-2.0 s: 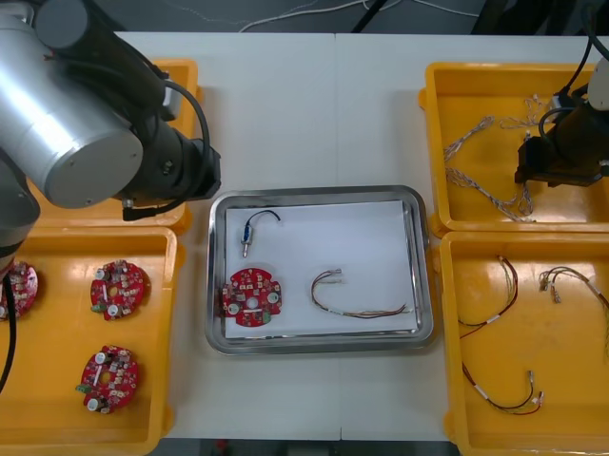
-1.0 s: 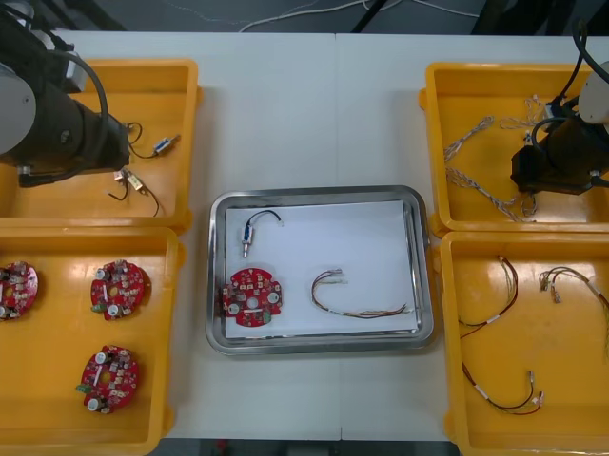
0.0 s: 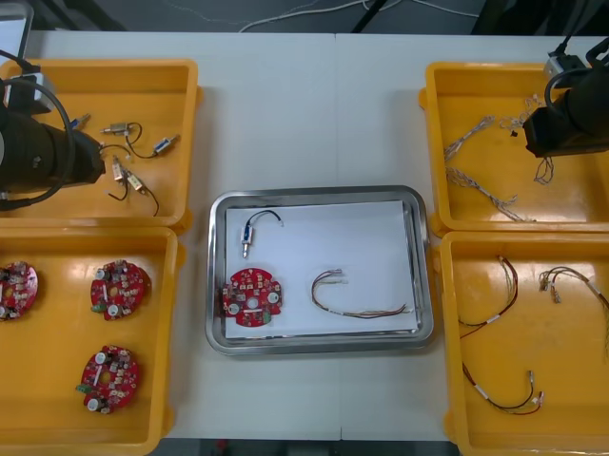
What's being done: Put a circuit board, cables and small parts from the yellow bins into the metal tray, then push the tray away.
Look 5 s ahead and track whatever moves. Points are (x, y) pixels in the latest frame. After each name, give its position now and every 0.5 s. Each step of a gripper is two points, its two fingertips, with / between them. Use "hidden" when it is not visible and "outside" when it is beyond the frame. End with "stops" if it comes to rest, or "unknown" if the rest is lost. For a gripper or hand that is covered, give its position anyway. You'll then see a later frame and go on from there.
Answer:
gray twisted cable: (534, 144) (520, 128) (478, 134) (402, 177) (359, 212) (349, 222) stops
robot's left gripper: (101, 168)/(68, 173) (102, 167)/(69, 172) (103, 165)/(70, 170) (104, 162)/(71, 167) (101, 168)/(68, 165) (98, 173)/(65, 170) (94, 172)/(62, 171) (103, 165)/(71, 164) (119, 163)/(89, 167) (128, 166)/(99, 170) (126, 171)/(98, 175)
robot's right gripper: (539, 154)/(539, 154) (543, 148)/(543, 147) (503, 128)/(504, 127) (412, 181)/(412, 180) (366, 210)/(366, 209) (364, 236)/(365, 227) (364, 248)/(368, 220) (381, 242)/(387, 213) (396, 200)/(418, 178) (455, 156)/(487, 146) (516, 140)/(552, 139)

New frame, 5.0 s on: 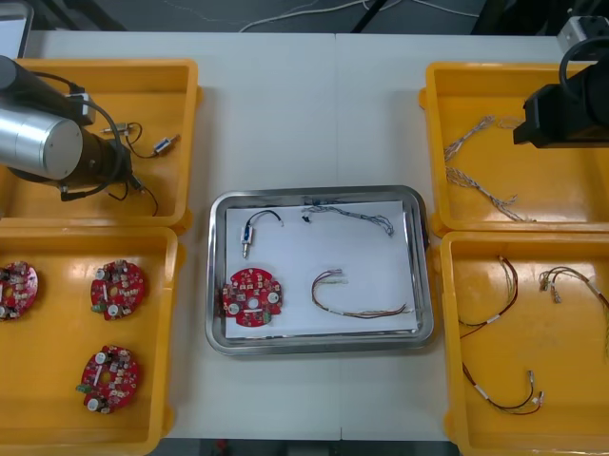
small silver solenoid with black wire: (118, 176) (116, 176) (114, 177) (113, 178) (106, 176) (100, 179) (129, 195) (166, 214) (204, 232) (235, 244) hidden
robot's left gripper: (126, 171)/(98, 175) (119, 174)/(102, 176) (114, 175)/(104, 176) (116, 175)/(108, 177) (113, 175)/(104, 176) (109, 179)/(99, 179) (122, 183)/(112, 183) (174, 214)/(164, 215) (206, 228)/(196, 227) (244, 238)/(235, 237) (263, 233)/(254, 232)
robot's right gripper: (516, 140)/(552, 139) (550, 157)/(585, 161) (555, 187)/(590, 191) (560, 223)/(595, 226) (575, 240)/outside (589, 237)/outside (593, 235)/outside (591, 235)/outside stops

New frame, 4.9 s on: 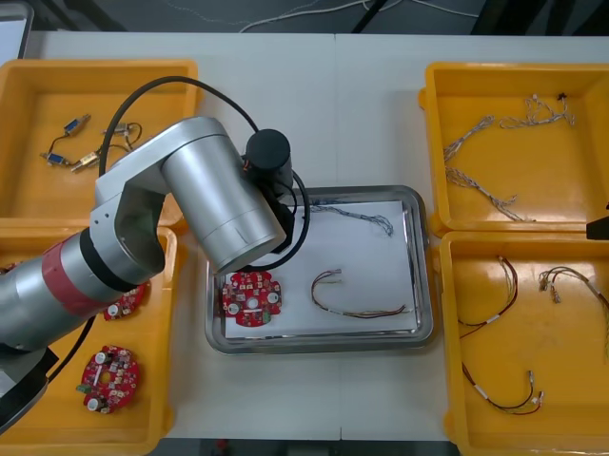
robot's left gripper: (261, 234)/(252, 233) (266, 235)/(257, 234) (269, 237)/(261, 236) (279, 236)/(249, 233) (276, 235)/(244, 232) (237, 205)/(202, 206) (180, 186)/(145, 187) (120, 196)/(83, 202) (80, 208)/(42, 211) (70, 215)/(32, 216) (68, 219)/(29, 220)
robot's right gripper: (589, 234)/outside (589, 234)/outside (589, 234)/outside (589, 233)/outside (555, 230)/(591, 229) (506, 240)/(536, 235) (457, 256)/(485, 243) (401, 289)/(425, 265) (361, 323)/(378, 292) (325, 353)/(334, 319) (321, 357)/(320, 323)

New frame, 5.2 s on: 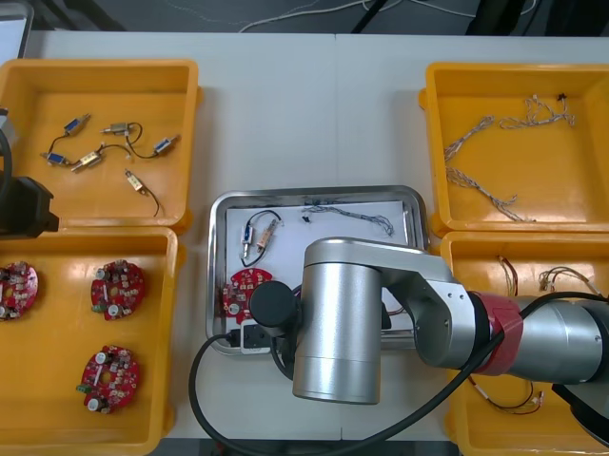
gray twisted cable: (348, 218) (348, 218) (348, 217) (348, 216) (345, 197) (342, 178) (341, 156) (341, 129) (341, 103) (339, 86) (337, 71)
small silver solenoid with black wire: (263, 239) (263, 239) (263, 239) (263, 237) (261, 220) (260, 202) (260, 180) (262, 151) (264, 123) (264, 103) (262, 86)
metal tray with white liner: (319, 270) (319, 270) (319, 269) (319, 268) (318, 246) (317, 224) (317, 199) (317, 169) (317, 139) (314, 120) (311, 104)
red circuit board: (252, 297) (252, 297) (252, 297) (252, 295) (252, 275) (251, 255) (252, 230) (253, 199) (255, 169) (253, 148) (251, 129)
small blue solenoid with black wire: (253, 231) (253, 231) (253, 230) (253, 230) (251, 212) (249, 195) (249, 173) (252, 145) (255, 117) (254, 98) (253, 81)
multicolored wire harness: (350, 298) (350, 298) (350, 298) (350, 296) (349, 274) (348, 251) (347, 226) (345, 197) (343, 168) (341, 149) (338, 132)
robot's left gripper: (55, 225)/(16, 228) (41, 220)/(1, 224) (45, 210)/(6, 214) stops
robot's right gripper: (320, 357)/(319, 323) (322, 359)/(321, 325) (320, 366)/(318, 332) (315, 350)/(315, 340) (319, 340)/(319, 330) (320, 298)/(319, 290) (317, 270)/(317, 262) (323, 234)/(323, 227) (316, 207)/(316, 200) (312, 183)/(312, 176) (303, 161)/(303, 154)

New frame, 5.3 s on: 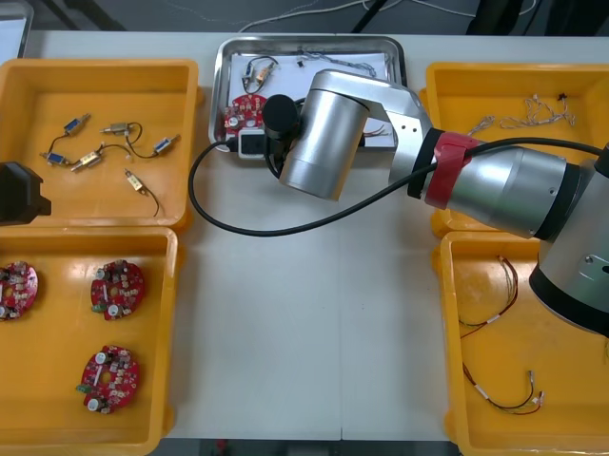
robot's right gripper: (302, 153)/(303, 147) (308, 166)/(308, 137) (314, 182)/(317, 152) (333, 179)/(339, 148) (386, 179)/(396, 147) (444, 186)/(459, 155) (522, 204)/(546, 179) (591, 231)/outside (607, 260)/outside (606, 271)/outside (588, 276)/outside

